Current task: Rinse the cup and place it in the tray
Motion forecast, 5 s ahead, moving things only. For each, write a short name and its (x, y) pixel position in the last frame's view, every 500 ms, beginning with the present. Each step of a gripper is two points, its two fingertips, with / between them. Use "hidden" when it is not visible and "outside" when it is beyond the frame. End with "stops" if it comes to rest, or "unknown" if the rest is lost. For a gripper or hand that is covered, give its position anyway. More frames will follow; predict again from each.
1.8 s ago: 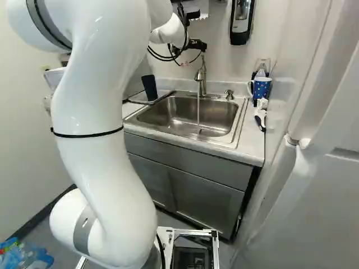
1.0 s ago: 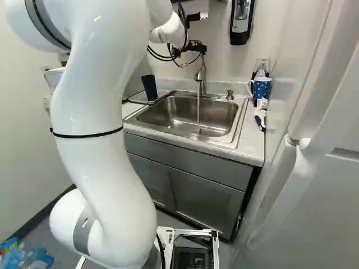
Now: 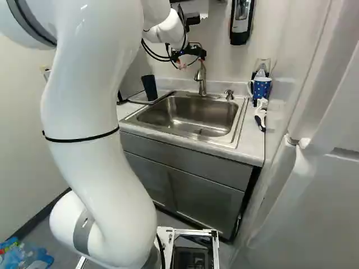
black gripper with orange fingertips: (178, 62)/(202, 61) (177, 55)/(203, 54) (173, 57)/(198, 56) (168, 59)/(194, 57) (165, 65)/(192, 65) (162, 73)/(190, 74) (162, 83)/(190, 85) (162, 93)/(190, 95) (166, 101)/(194, 103) stops

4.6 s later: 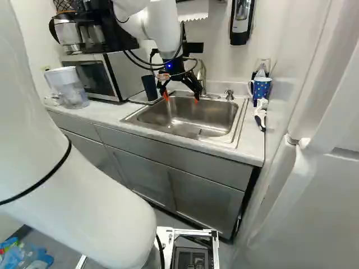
metal faucet lever: (202, 64) (202, 64) (202, 63) (202, 63) (206, 61) (210, 60) (208, 60) (200, 59) (198, 58) (202, 58) (203, 58)

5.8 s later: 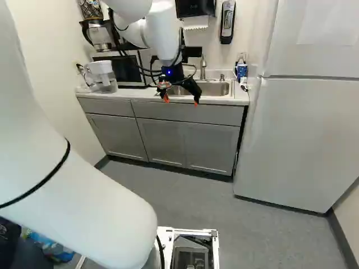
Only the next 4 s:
black gripper with orange fingertips: (167, 103)/(196, 106) (167, 106)/(195, 109) (165, 110)/(192, 113) (162, 115)/(189, 117) (159, 119)/(185, 121) (155, 123)/(182, 125) (153, 127)/(179, 128) (151, 128)/(178, 129) (150, 129)/(177, 130)

